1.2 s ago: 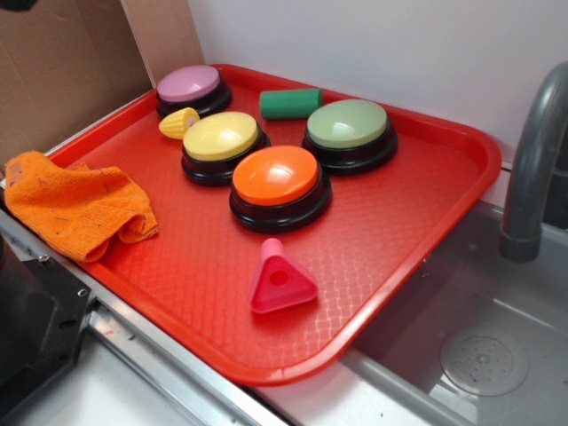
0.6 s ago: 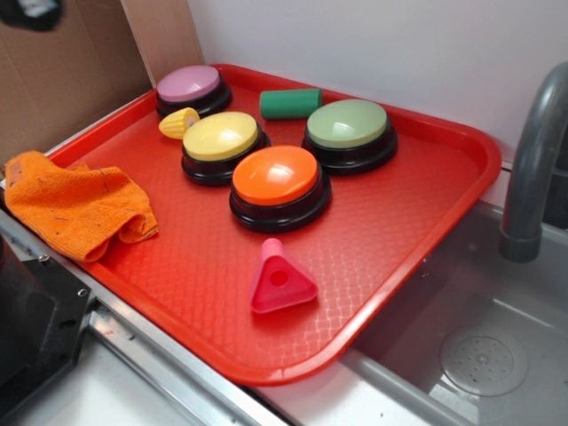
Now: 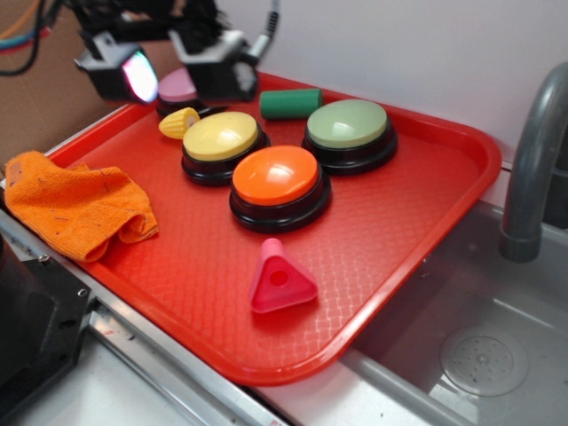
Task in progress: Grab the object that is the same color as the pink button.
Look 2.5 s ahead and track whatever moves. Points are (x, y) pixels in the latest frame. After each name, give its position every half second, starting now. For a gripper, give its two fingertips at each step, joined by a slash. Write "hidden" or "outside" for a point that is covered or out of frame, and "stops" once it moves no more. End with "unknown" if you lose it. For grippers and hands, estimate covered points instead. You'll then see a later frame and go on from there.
pink triangular block: (280, 279) (281, 279) (284, 279) (285, 281) (274, 272) (212, 197)
robot's right gripper: (161, 107)/(239, 103) (234, 211)/(318, 189) (261, 273)/(338, 249) (279, 273)/(326, 263) (276, 266)/(314, 262) (239, 194)/(275, 198)

